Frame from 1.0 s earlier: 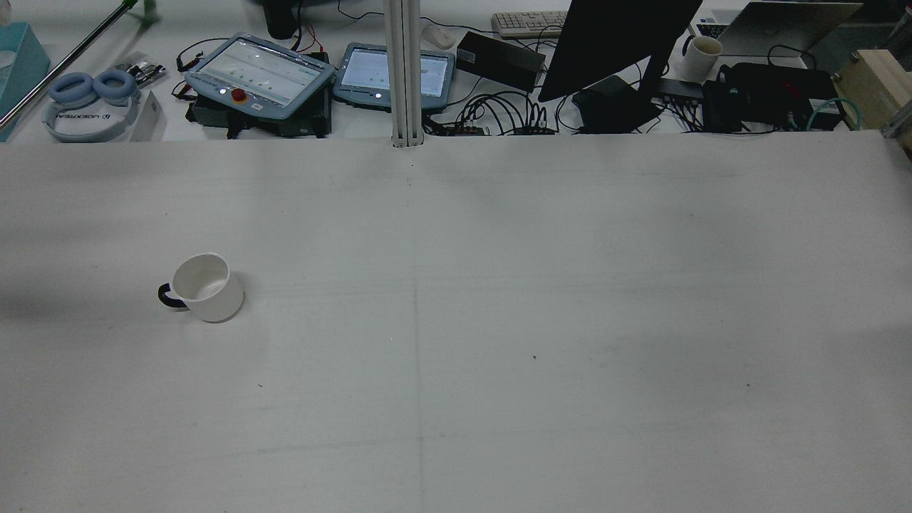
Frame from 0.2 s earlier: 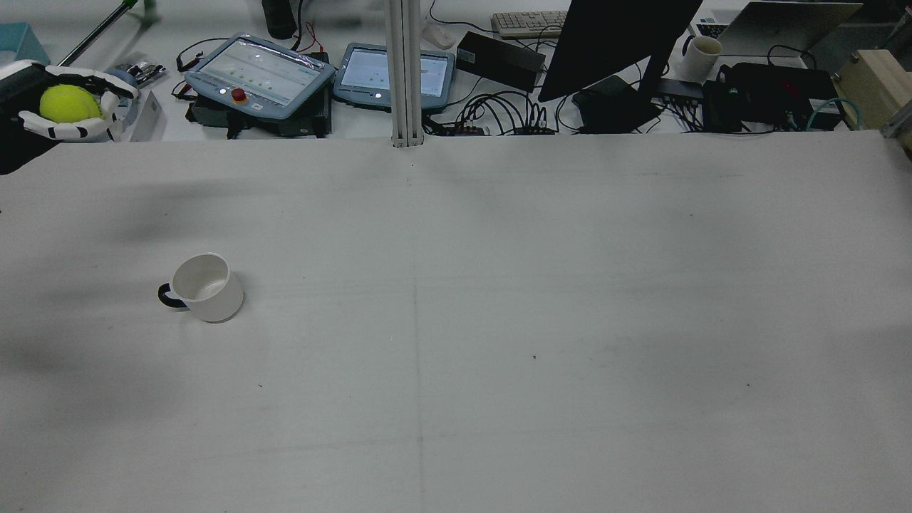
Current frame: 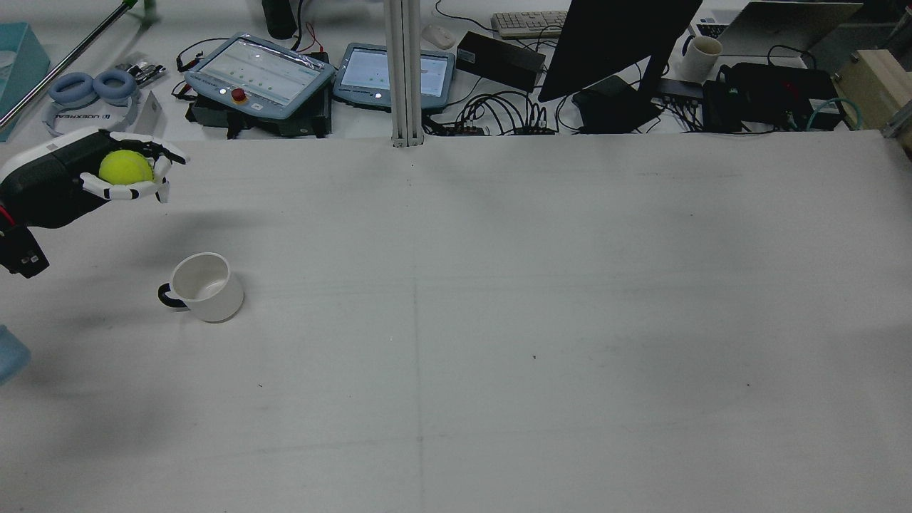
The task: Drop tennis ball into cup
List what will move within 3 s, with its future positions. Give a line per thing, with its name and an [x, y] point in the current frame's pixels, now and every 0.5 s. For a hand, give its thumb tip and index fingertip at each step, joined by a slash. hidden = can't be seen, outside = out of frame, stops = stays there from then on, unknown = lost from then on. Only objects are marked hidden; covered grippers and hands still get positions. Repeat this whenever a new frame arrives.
yellow tennis ball: [127, 172] [140, 208] [161, 231] [202, 284] stops
black and white robot hand: [158, 185]/[187, 161] [170, 222]/[202, 198] [185, 244]/[229, 192] [198, 247]/[222, 170] [199, 242]/[225, 167] [154, 165]/[172, 91] [111, 94]/[118, 19]

